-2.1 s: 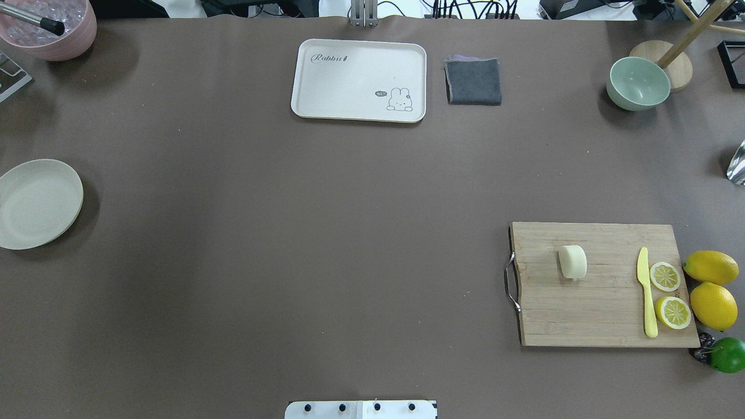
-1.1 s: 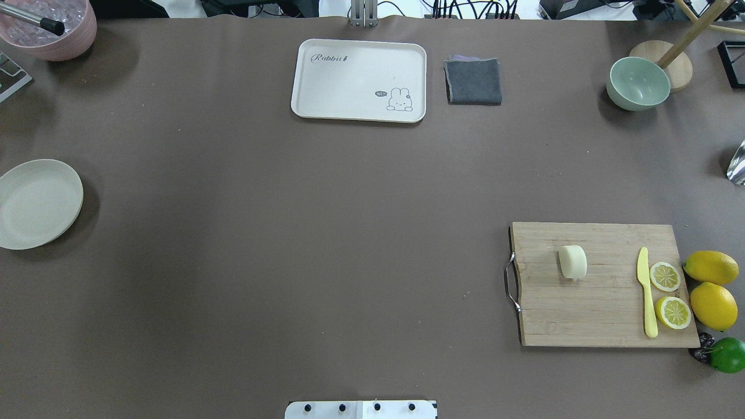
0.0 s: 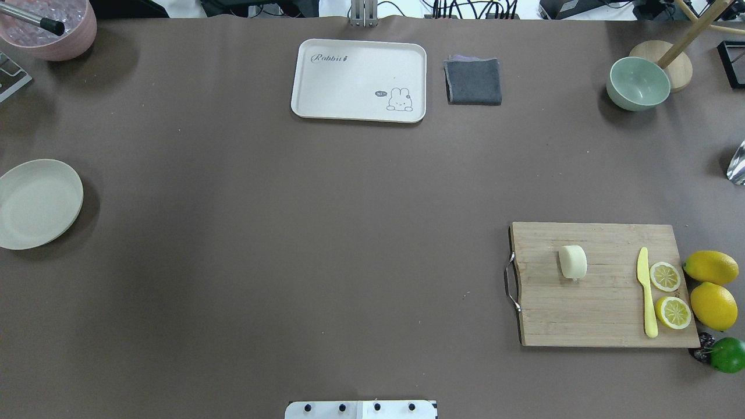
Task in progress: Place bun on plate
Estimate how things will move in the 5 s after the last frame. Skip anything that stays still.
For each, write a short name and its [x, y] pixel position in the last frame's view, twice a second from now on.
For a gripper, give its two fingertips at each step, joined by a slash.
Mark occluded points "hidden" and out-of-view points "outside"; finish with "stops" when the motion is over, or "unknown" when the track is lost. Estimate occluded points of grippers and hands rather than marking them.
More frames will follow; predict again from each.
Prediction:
round cream plate: [34, 204] [34, 204] [34, 204] [34, 204] [34, 204] [35, 204] [48, 199] [86, 165] [125, 131] [198, 115] [313, 162]
robot's left gripper: outside outside outside outside/[3, 184] outside/[11, 191] outside/[13, 194] [5, 190]/[8, 191] [21, 174]/[23, 174] [52, 128]/[54, 128] [150, 112]/[152, 111] [264, 161]/[266, 161]
robot's right gripper: outside outside outside outside outside outside outside outside outside [735, 68]/outside [725, 62]/outside

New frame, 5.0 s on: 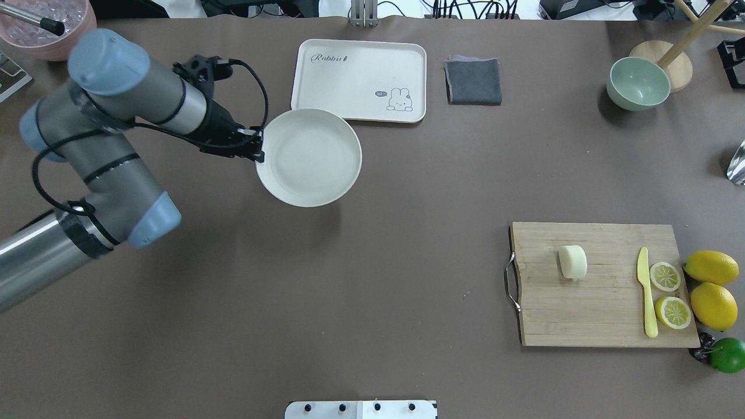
round cream plate: [309, 157] [358, 212] [366, 222] [369, 227] stops
small white bun: [573, 262] [573, 262] [573, 262] [573, 262] [573, 262] [573, 262] [573, 262] [573, 262] [573, 262] [568, 264] [528, 231]
robot's left gripper: [256, 156]/[258, 155] [312, 213]/[314, 213] [311, 220]/[330, 219] [263, 173]/[302, 170] [172, 120]/[210, 121] [125, 100]/[164, 101] [107, 100]/[147, 101] [99, 99]/[140, 101] [94, 97]/[136, 99] stops
robot's right gripper: [726, 63]/outside [725, 63]/outside [725, 64]/outside [699, 67]/outside [608, 116]/[652, 115] [554, 188]/[596, 188] [539, 230]/[581, 228] [548, 246]/[590, 242] [558, 256]/[588, 253] [559, 259]/[566, 258] [535, 234]/[540, 233]

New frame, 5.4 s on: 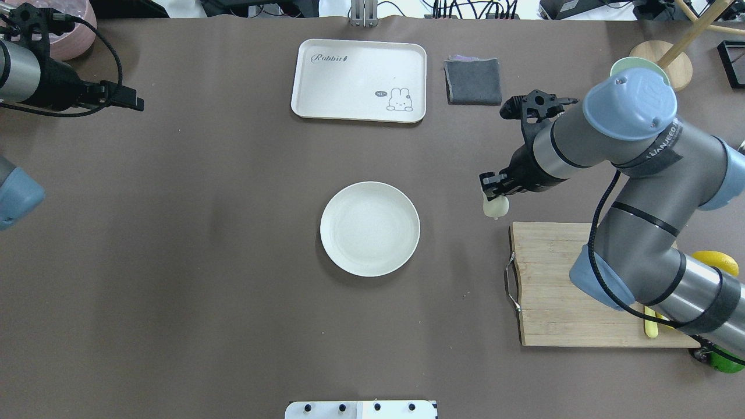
small white bun: [496, 204] [435, 193] [387, 198] [372, 211] [377, 214] [373, 215] stops
robot's left gripper: [98, 103]/[139, 104] [107, 109]/[146, 110] [109, 109]/[149, 110] [110, 111]/[149, 112] [117, 116]/[156, 117] [120, 116]/[159, 118] [121, 117]/[160, 119] [80, 94]/[121, 93] outside outside outside
robot's right gripper: [485, 195]/[490, 195] [419, 176]/[423, 175] [379, 191]/[383, 190] [356, 206]/[361, 204] [350, 217]/[385, 205] [351, 221]/[391, 207] [351, 215]/[392, 202] [421, 139]/[463, 134] [508, 87]/[552, 81] [592, 66]/[638, 63] [657, 84]/[704, 79]

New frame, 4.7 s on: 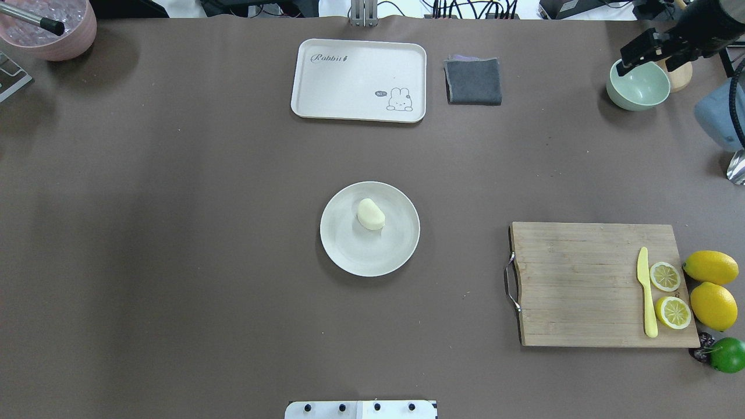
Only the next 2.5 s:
robot's right gripper: [621, 72]/[667, 68] [676, 92]/[723, 84] [710, 103]/outside [739, 115]/outside outside outside

